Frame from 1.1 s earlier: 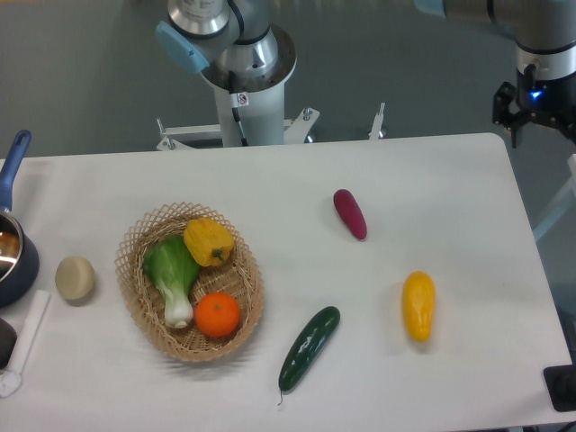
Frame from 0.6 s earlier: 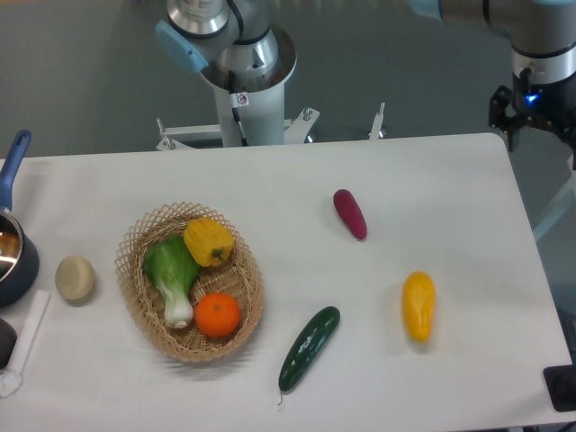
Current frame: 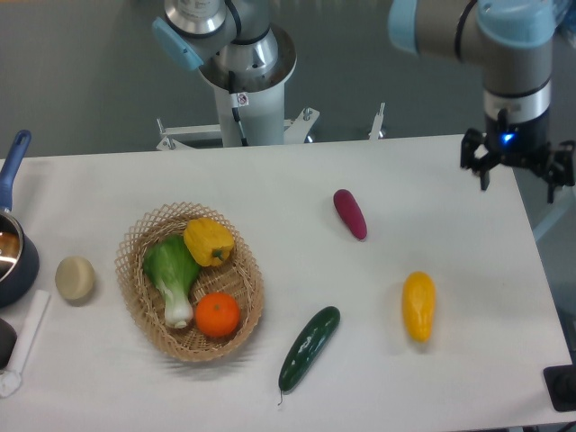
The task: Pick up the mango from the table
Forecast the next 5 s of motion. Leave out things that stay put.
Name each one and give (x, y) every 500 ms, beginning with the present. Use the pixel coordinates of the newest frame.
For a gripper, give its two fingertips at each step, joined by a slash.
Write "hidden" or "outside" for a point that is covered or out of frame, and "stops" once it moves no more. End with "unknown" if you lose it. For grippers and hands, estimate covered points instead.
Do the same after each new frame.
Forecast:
yellow mango: (419, 306) (419, 306) (419, 306) (419, 306) (419, 306) (419, 306) (419, 306) (418, 306) (417, 307) (424, 299) (435, 276)
gripper: (550, 198)/(488, 187) (499, 245)/(440, 238) (473, 294)/(418, 288) (461, 315)/(408, 309) (451, 318)/(400, 312) (439, 319)/(390, 312) (442, 317)/(393, 310) (435, 317)/(396, 312) (424, 318)/(402, 315) (434, 328)/(412, 325) (444, 288)/(418, 286)

